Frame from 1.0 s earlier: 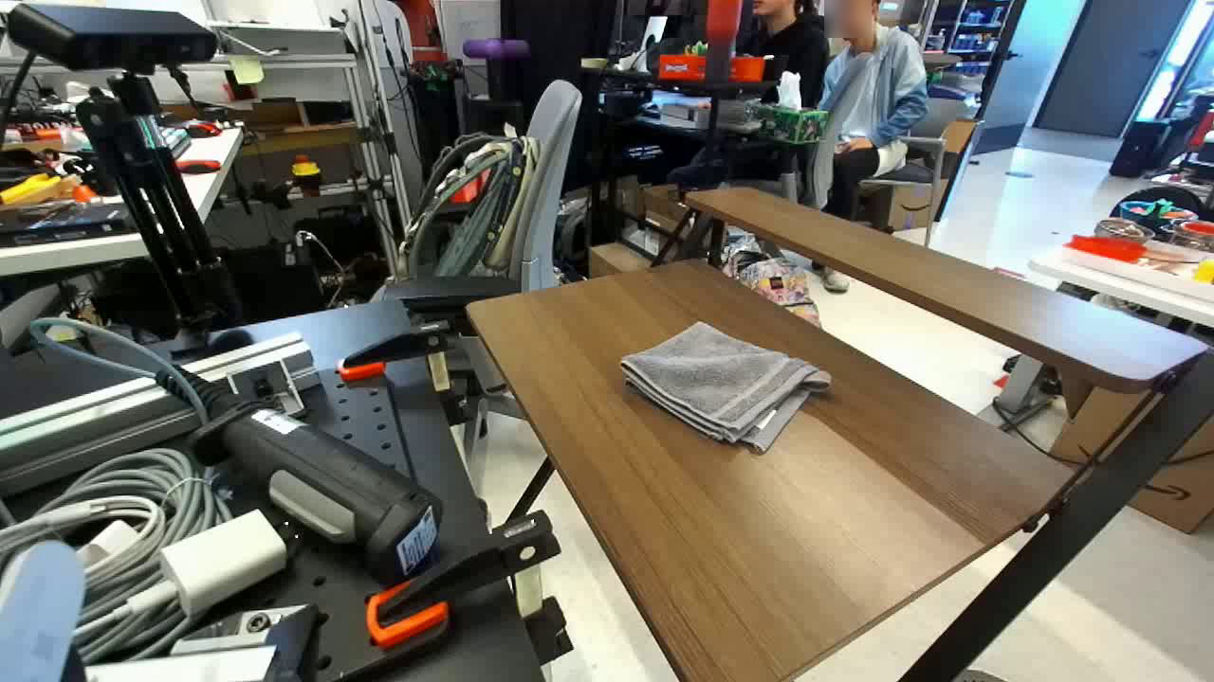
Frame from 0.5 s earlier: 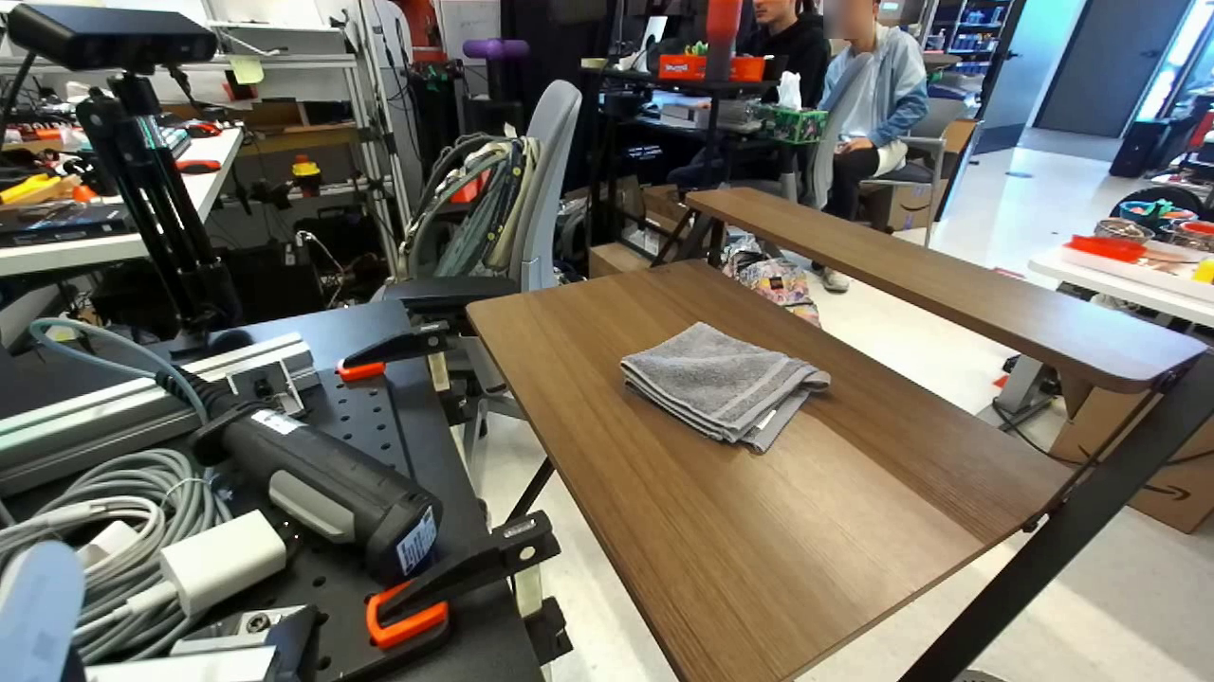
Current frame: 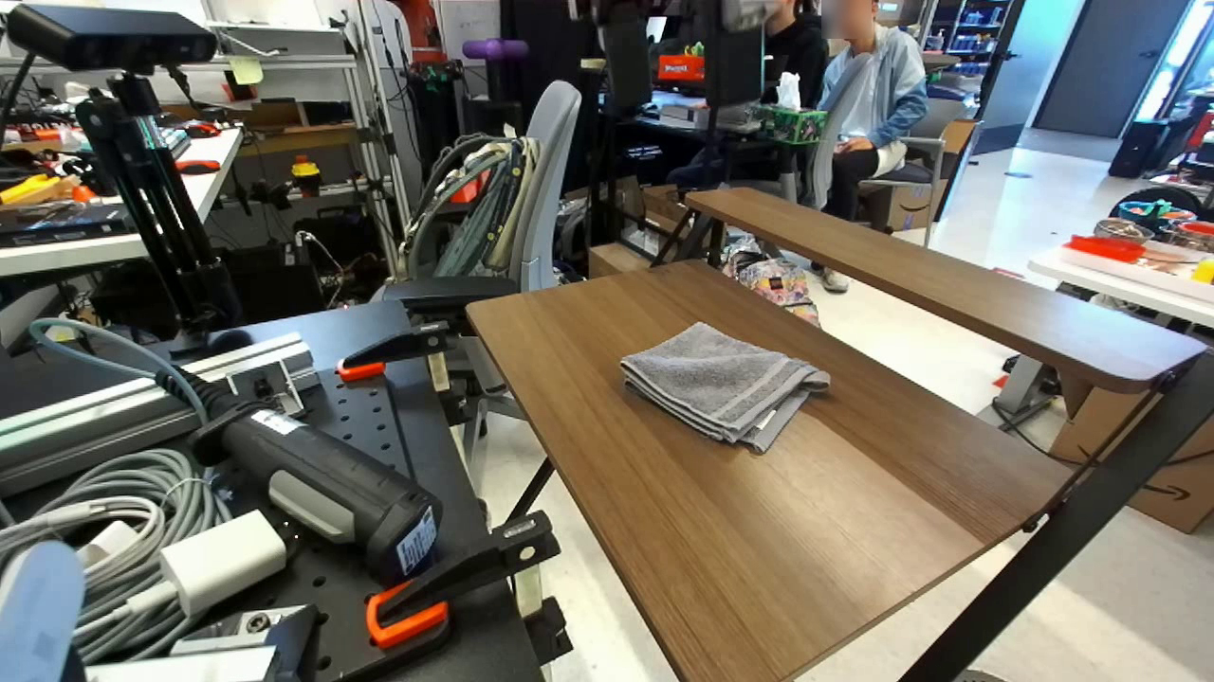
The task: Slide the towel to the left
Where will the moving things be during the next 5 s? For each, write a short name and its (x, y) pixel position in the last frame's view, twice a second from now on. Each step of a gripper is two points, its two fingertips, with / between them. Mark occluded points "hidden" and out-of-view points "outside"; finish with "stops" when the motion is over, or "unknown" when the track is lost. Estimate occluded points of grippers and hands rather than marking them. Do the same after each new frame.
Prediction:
folded grey towel: (725, 383) (725, 383) (725, 383) (725, 383) (730, 388) (737, 395) (753, 410) (805, 450) (851, 481) (886, 501) (899, 506)
gripper: (738, 97)/(638, 102) (746, 246)/(683, 213) (738, 308)/(702, 271) (736, 323)/(711, 290) (738, 363)/(718, 329) (741, 390)/(723, 356) (771, 411)/(751, 375) (825, 466)/(801, 420) (876, 496)/(855, 440) (918, 538)/(902, 473) (939, 527)/(921, 462)

